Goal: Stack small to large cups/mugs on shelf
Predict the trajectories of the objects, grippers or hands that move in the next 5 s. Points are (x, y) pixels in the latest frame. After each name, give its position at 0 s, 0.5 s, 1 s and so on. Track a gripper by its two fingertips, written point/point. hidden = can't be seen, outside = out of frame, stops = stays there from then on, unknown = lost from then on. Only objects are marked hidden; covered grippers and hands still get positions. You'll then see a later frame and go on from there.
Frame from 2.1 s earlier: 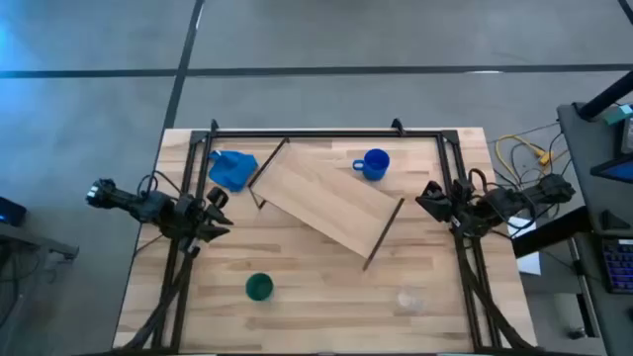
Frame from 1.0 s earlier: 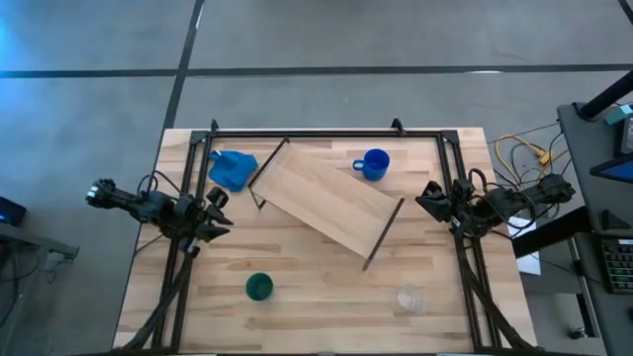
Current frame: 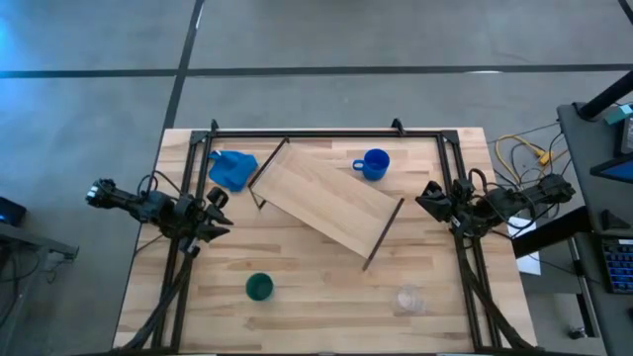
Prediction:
robot's left gripper: (233, 224)/(231, 229) (233, 224)/(231, 229) (233, 224)/(230, 229) (229, 214)/(227, 219) (219, 199)/(217, 203) (214, 194)/(211, 199) stops
robot's right gripper: (416, 199)/(415, 198) (416, 197)/(415, 196) (416, 197)/(415, 197) (422, 192)/(421, 191) (435, 187)/(434, 185) (429, 213)/(429, 211) (424, 259)/(424, 258) (439, 275)/(439, 274) stops

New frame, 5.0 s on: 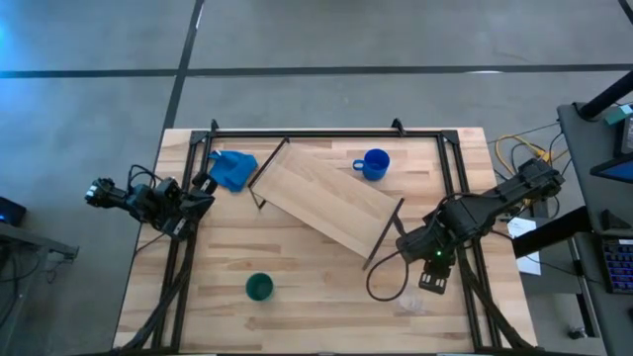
robot's right gripper: (437, 278)/(437, 277) (433, 277)/(433, 275) (432, 277)/(432, 275) (437, 275)/(437, 273) (434, 277)/(434, 274) (435, 284)/(435, 277) (434, 284)/(433, 277) (411, 278)/(411, 272) (414, 286)/(416, 281) stops

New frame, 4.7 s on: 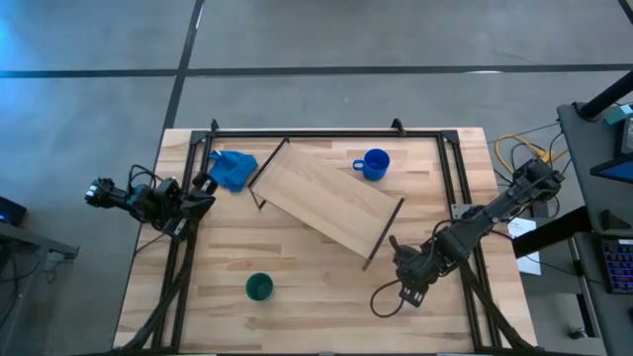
clear plastic cup: (409, 300) (409, 300) (409, 300) (409, 300) (407, 300) (389, 285) (355, 246) (357, 212) (367, 220) (348, 211) (326, 195)
robot's right gripper: (413, 289)/(415, 285) (413, 288)/(416, 284) (411, 287)/(413, 283) (410, 286)/(413, 282) (412, 283)/(413, 282) (404, 293)/(404, 293) (369, 220)/(369, 220) (380, 197)/(380, 197) (371, 208)/(371, 208) (346, 201)/(346, 201) (324, 179)/(324, 179)

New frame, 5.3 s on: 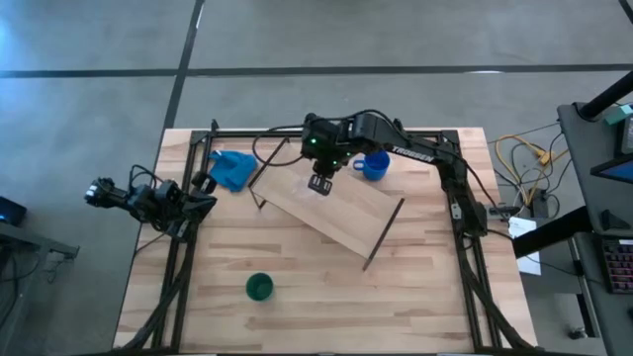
clear plastic cup: (316, 187) (302, 186) stops
robot's left gripper: (217, 199)/(216, 200) (217, 199)/(216, 200) (217, 199)/(216, 200) (217, 199)/(216, 200) (216, 199)/(215, 200) (216, 197)/(216, 198) (216, 197)/(216, 198) (216, 197)/(216, 198) (209, 192)/(208, 193) stops
robot's right gripper: (315, 172)/(315, 172) (312, 170)/(312, 170) (311, 171)/(311, 169) (298, 165)/(299, 163) (340, 162)/(341, 161) (364, 163)/(365, 162) (372, 169)/(373, 167) (372, 169)/(373, 167) (373, 165)/(374, 164) (371, 163)/(372, 161) (369, 161)/(370, 160)

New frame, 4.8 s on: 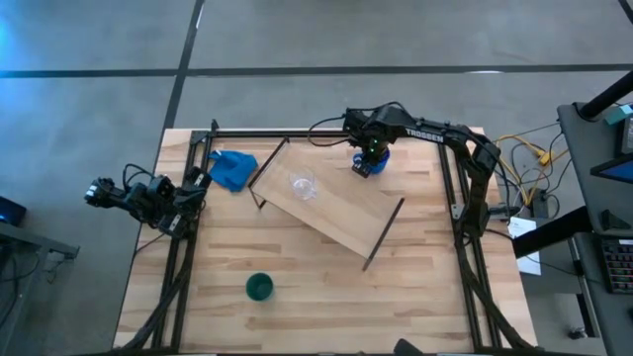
blue mug: (373, 158) (373, 158) (375, 154) (372, 142) (358, 166) (343, 184) (336, 194) stops
robot's left gripper: (207, 191)/(206, 192) (207, 191)/(206, 192) (207, 191)/(206, 192) (208, 191)/(207, 192) (208, 191)/(207, 192) (208, 191)/(207, 192) (208, 191)/(207, 192) (208, 191)/(207, 192) (208, 191)/(207, 192) (235, 202)/(235, 203) (257, 237)/(256, 238)
robot's right gripper: (370, 162)/(371, 160) (371, 164)/(372, 163) (373, 162)/(373, 162) (377, 142)/(377, 142) (364, 177)/(364, 177) (343, 197)/(343, 197) (343, 202)/(343, 202) (343, 205)/(343, 203) (337, 201)/(338, 196) (352, 213)/(352, 208) (361, 223)/(362, 219)

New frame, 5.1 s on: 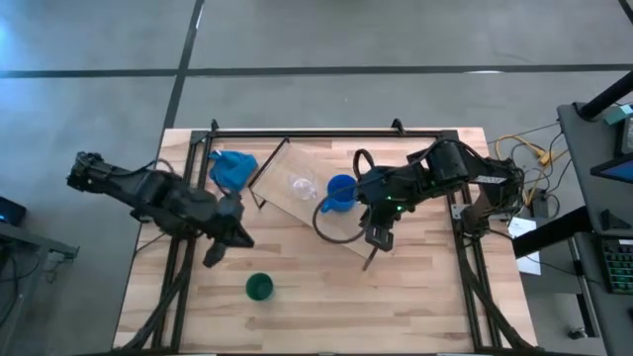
blue mug: (340, 194) (340, 194) (340, 194) (340, 194) (341, 194) (342, 194) (342, 194) (342, 194) (336, 192) (326, 190) (315, 188)
robot's left gripper: (254, 242)/(254, 243) (256, 271)/(256, 272) (266, 278)/(266, 279) stops
robot's right gripper: (361, 225)/(362, 221) (359, 224)/(360, 220) (349, 185)/(350, 182) (330, 183)/(330, 183) (320, 186)/(320, 186) (307, 182)/(307, 182) (317, 176)/(317, 176) (355, 185)/(355, 185) (367, 198)/(367, 198) (353, 195)/(353, 195) (333, 182)/(333, 182)

